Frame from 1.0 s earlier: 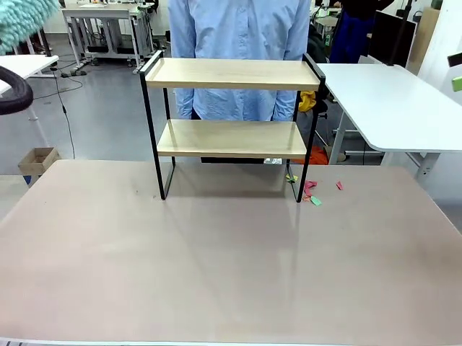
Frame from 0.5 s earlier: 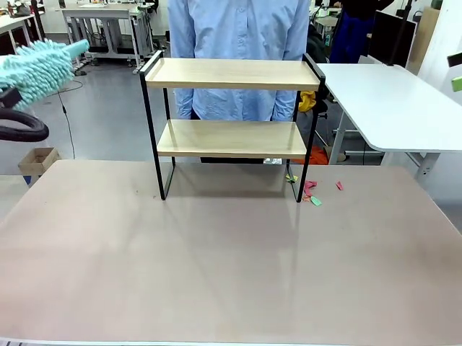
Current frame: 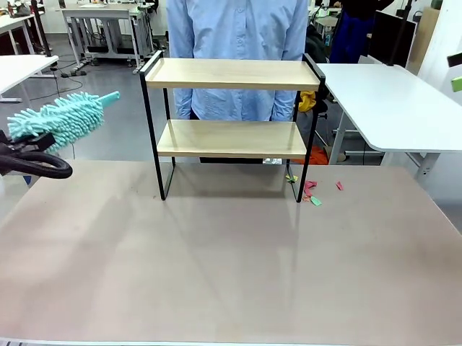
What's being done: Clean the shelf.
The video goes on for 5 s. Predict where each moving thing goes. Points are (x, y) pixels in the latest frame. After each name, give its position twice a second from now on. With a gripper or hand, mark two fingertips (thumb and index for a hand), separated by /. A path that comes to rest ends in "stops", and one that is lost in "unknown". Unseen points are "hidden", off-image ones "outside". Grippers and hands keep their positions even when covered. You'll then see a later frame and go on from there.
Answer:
teal microfiber duster: (61, 120) (59, 118) (59, 118) (59, 118) (59, 118) (59, 118) (60, 115) (66, 112) (74, 111) (74, 107) (110, 106)
human hand: outside outside outside outside (69, 91)/(80, 106) (73, 96)/(86, 109) (77, 94)/(90, 108) (83, 91)/(96, 106) (91, 89)/(103, 104) (92, 88)/(104, 103) (114, 92)/(125, 104)
robot's left gripper: (51, 128)/(46, 128) (51, 128)/(45, 128) (50, 127)/(45, 127) (50, 127)/(45, 127) (50, 127)/(45, 127) (52, 127)/(43, 127) (51, 125)/(29, 124) (20, 73)/outside outside outside outside

